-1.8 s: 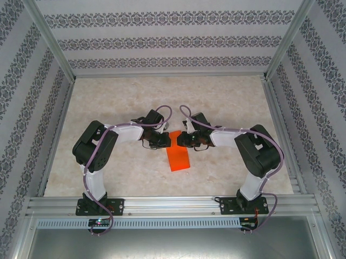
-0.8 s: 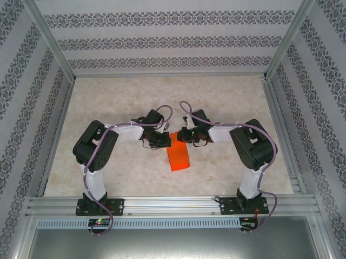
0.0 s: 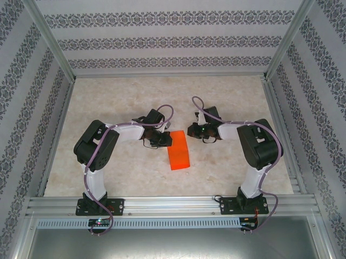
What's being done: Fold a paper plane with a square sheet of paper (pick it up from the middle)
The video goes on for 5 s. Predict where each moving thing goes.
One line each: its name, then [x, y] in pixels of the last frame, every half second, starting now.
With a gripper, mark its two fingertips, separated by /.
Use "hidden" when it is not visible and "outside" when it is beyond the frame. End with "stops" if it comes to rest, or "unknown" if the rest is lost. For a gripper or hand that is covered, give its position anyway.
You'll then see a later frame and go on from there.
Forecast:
robot's right gripper: [188, 133]/[188, 133] [181, 132]/[181, 132] [181, 132]/[181, 132] [187, 131]/[187, 131] [183, 140]/[183, 140] [183, 141]/[183, 141] [180, 146]/[180, 146] [185, 150]/[185, 150] [181, 151]/[181, 151] [178, 154]/[178, 154] [181, 159]/[181, 159]

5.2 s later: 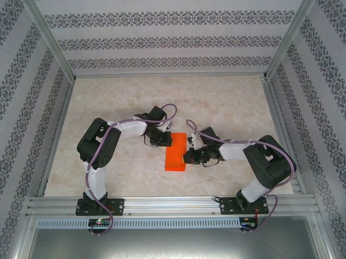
robot's right gripper: [183, 162]/[183, 162] [186, 168]/[186, 168] [177, 162]/[177, 162] [180, 168]/[180, 168] [184, 173]/[184, 173] [188, 162]/[189, 163] [185, 141]/[189, 143] [182, 138]/[187, 140] [182, 138]/[187, 140] [181, 138]/[186, 140] [177, 138]/[182, 140]

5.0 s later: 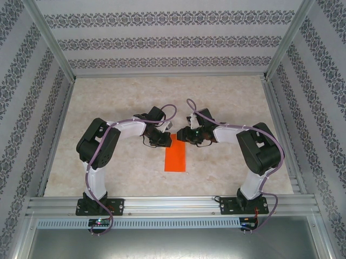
folded orange paper: [176, 152] [175, 152] [172, 151] [171, 145] [170, 133] [169, 129] [170, 130] [171, 133] [174, 140] [176, 141] [179, 142]
robot's left gripper: [168, 147]/[170, 147] [168, 147]/[170, 147] [165, 148]/[171, 148] [157, 139]/[168, 139] [156, 143]/[167, 140] [160, 138]/[167, 137] [160, 142]/[163, 141] [161, 145]/[161, 145] [167, 150]/[168, 150] [171, 151]/[171, 151] [172, 151]/[172, 150]
robot's right gripper: [177, 138]/[182, 140] [178, 143]/[181, 144] [178, 142]/[178, 142] [176, 135]/[176, 135] [176, 122]/[176, 122] [177, 119]/[177, 119] [178, 120]/[178, 120] [179, 124]/[179, 124] [179, 132]/[179, 132] [183, 137]/[185, 138] [191, 134]/[196, 136]

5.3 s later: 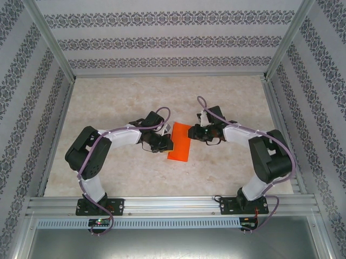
robot's left gripper: [173, 150]/[173, 150] [175, 148]/[176, 148] [179, 146]/[179, 146] [180, 146]/[181, 145] [182, 144]/[183, 143] [182, 143]/[182, 143] [181, 143]/[182, 143] [180, 143]/[181, 142] [179, 142]/[180, 142] [179, 142]/[181, 142] [179, 141]/[185, 140]

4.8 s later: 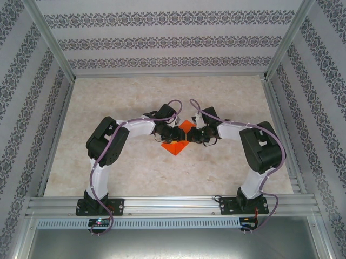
robot's left gripper: [178, 142]/[184, 141] [179, 141]/[185, 140] [178, 141]/[184, 140] [178, 141]/[184, 139] [179, 141]/[182, 140] [179, 141]/[180, 140] [177, 140]/[179, 139] [177, 139]/[179, 139] [177, 142]/[179, 142] [178, 148]/[180, 147] [178, 149]/[180, 149]

